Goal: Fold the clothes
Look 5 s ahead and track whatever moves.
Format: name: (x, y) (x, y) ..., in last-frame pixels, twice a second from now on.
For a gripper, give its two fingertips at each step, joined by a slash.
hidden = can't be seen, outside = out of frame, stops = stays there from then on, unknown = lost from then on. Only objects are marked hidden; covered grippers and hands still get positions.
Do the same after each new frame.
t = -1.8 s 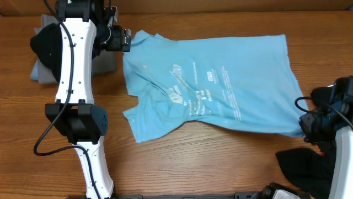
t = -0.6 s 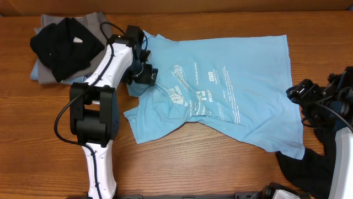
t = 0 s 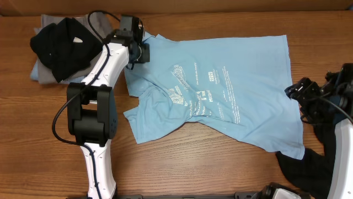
light blue t-shirt: (216, 88) (216, 88) (211, 82) (211, 82) (211, 82) (211, 82) (211, 82) (201, 85) (196, 87) stops
robot's left gripper: (141, 56)/(143, 56) (145, 56)/(146, 56) (144, 32)/(144, 32) (119, 22)/(131, 21) (123, 65)/(135, 63) (119, 89)/(137, 88) (132, 98)/(135, 98) (104, 109)/(104, 109) (76, 112)/(88, 109) (68, 111)/(84, 104) (116, 146)/(131, 140)
robot's right gripper: (285, 90)/(301, 108) (285, 87)/(300, 104) (272, 90)/(288, 104) (267, 89)/(284, 102) (266, 92)/(284, 106) (265, 90)/(285, 105) (266, 90)/(285, 105) (261, 96)/(278, 109) (255, 107)/(272, 121) (254, 100)/(270, 113) (255, 95)/(273, 109)

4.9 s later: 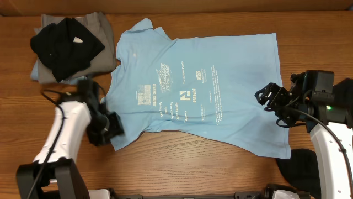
light blue t-shirt: (196, 87) (196, 89) (195, 90) (194, 91) (193, 91) (193, 91) (193, 91) (193, 92) (192, 94) (191, 96) (190, 97)
robot's left gripper: (110, 142)/(124, 135) (122, 146)/(129, 143) (110, 139)/(110, 139) (103, 135)/(103, 135) (104, 103)/(104, 103) (113, 112)/(125, 111) (123, 123)/(134, 123) (131, 134)/(131, 134) (132, 149)/(132, 149) (146, 162)/(148, 162) (138, 141)/(147, 140)
robot's right gripper: (256, 95)/(274, 108) (255, 96)/(274, 110) (259, 103)/(278, 119) (256, 109)/(275, 125) (256, 105)/(275, 121) (256, 106)/(275, 122) (255, 111)/(275, 128) (256, 115)/(275, 134) (269, 111)/(286, 132) (269, 110)/(287, 131) (268, 106)/(286, 126)

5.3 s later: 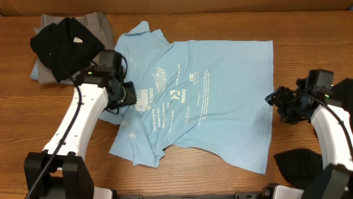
light blue t-shirt: (190, 97) (192, 97) (194, 97) (202, 95) (209, 94) (198, 90) (195, 90) stops
robot's left gripper: (123, 100)/(133, 98) (120, 97)/(131, 95) (120, 96)/(131, 93) (126, 80)/(136, 79) (142, 77)/(142, 77) (116, 64)/(117, 64) (114, 48)/(117, 48) (125, 70)/(125, 70) (122, 55)/(122, 55) (107, 29)/(111, 29) (104, 31)/(119, 31)
robot's right gripper: (265, 99)/(277, 110) (265, 94)/(275, 103) (287, 88)/(287, 88) (294, 74)/(306, 87) (285, 64)/(300, 77) (261, 104)/(276, 118) (258, 122)/(273, 136) (258, 115)/(273, 130) (259, 110)/(273, 125) (270, 77)/(282, 87) (272, 56)/(286, 67)

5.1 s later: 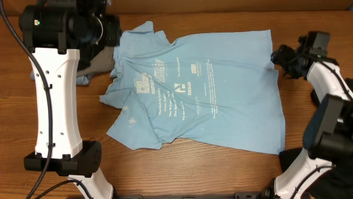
light blue t-shirt: (194, 88) (194, 88) (202, 86) (219, 81) (219, 81) (219, 81) (219, 81) (219, 81) (215, 80) (212, 80) (211, 80)
robot's left gripper: (105, 37)/(120, 37) (109, 47)/(123, 47) (109, 47)/(124, 47) (108, 51)/(124, 52) (133, 59)/(136, 60) (142, 65)/(142, 65) (131, 54)/(135, 54) (138, 57)/(139, 57) (123, 46)/(127, 46) (106, 25)/(120, 23) (98, 27)/(112, 25)
robot's right gripper: (273, 54)/(287, 65) (264, 58)/(277, 66) (276, 59)/(276, 59) (299, 56)/(306, 64) (296, 37)/(306, 45) (252, 55)/(264, 61) (253, 59)/(265, 65) (253, 59)/(265, 65) (252, 65)/(264, 71) (251, 66)/(265, 73) (255, 63)/(269, 70)

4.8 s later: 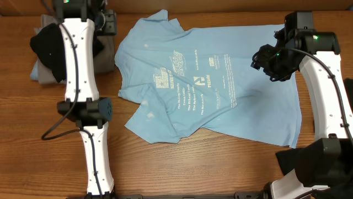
light blue t-shirt: (211, 80) (211, 80) (211, 80) (210, 80) (208, 82) (205, 83) (204, 84) stops
robot's left gripper: (98, 33)/(113, 31) (102, 38)/(117, 37) (111, 108)/(131, 107) (128, 122)/(145, 120) (135, 128)/(135, 128) (115, 145)/(116, 145) (116, 153)/(116, 153) stops
robot's right gripper: (252, 65)/(266, 72) (262, 65)/(283, 75) (262, 64)/(285, 74) (264, 63)/(287, 73) (271, 63)/(293, 74) (292, 73)/(313, 90) (279, 99)/(295, 117) (282, 113)/(296, 134) (281, 131)/(288, 147) (280, 143)/(280, 143) (291, 132)/(291, 132)

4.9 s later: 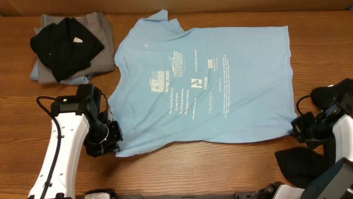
light blue t-shirt: (202, 84) (197, 90) (198, 88) (199, 82) (199, 79) (199, 77) stops
robot's left gripper: (118, 151)/(118, 151) (114, 164)/(114, 164) (114, 140)/(114, 140) (119, 105)/(119, 105) (117, 85)/(117, 85) (116, 80)/(124, 78) (121, 91)/(132, 89) (150, 102)/(156, 103) (150, 92)/(156, 94) (151, 89)/(156, 90) (150, 101)/(156, 102)
robot's right gripper: (290, 133)/(290, 133) (295, 134)/(295, 134) (298, 122)/(298, 122) (293, 112)/(293, 112) (288, 92)/(288, 92) (284, 74)/(290, 85) (273, 88)/(283, 105) (266, 92)/(277, 107) stops

